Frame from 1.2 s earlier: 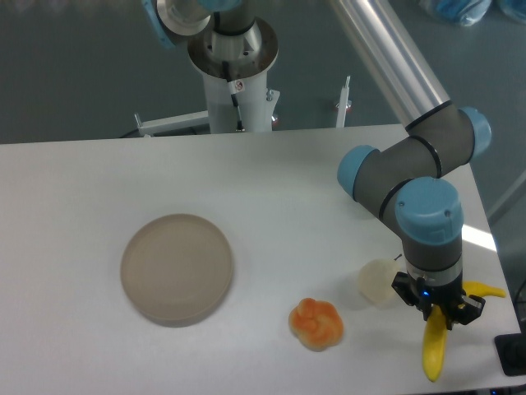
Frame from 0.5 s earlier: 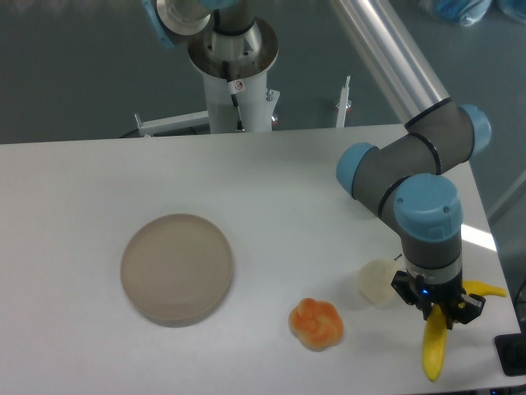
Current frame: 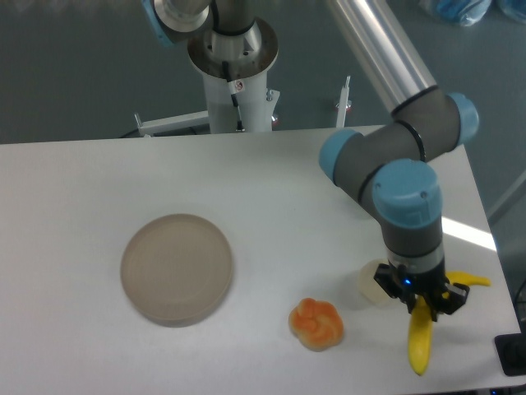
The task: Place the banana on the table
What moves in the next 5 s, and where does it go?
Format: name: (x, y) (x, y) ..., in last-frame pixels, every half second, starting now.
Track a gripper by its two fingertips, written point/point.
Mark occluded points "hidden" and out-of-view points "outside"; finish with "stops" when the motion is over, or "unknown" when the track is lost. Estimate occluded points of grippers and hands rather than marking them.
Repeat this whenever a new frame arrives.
yellow banana: (433, 309) (395, 262) (356, 223) (317, 214) (301, 215) (291, 217) (290, 219) (289, 221) stops
gripper: (435, 320)/(416, 314) (404, 265)/(385, 261) (358, 226)/(342, 220) (317, 223)/(301, 221) (301, 224)/(286, 221) (291, 222)/(278, 217) (290, 223)/(276, 218) (288, 225)/(275, 218) (289, 227)/(275, 221) (299, 231)/(270, 218) (336, 240)/(294, 227)

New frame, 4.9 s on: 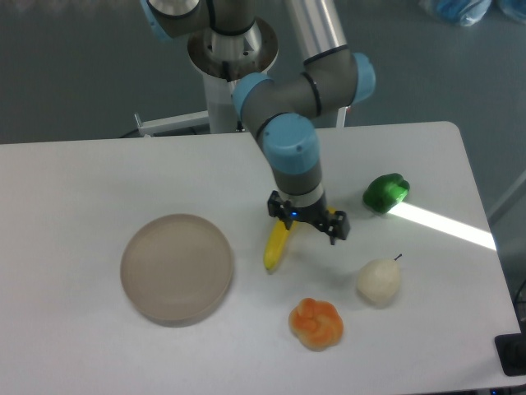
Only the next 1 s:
gripper: (331, 240)/(289, 226) (410, 255)/(360, 247) (481, 250)/(430, 233)

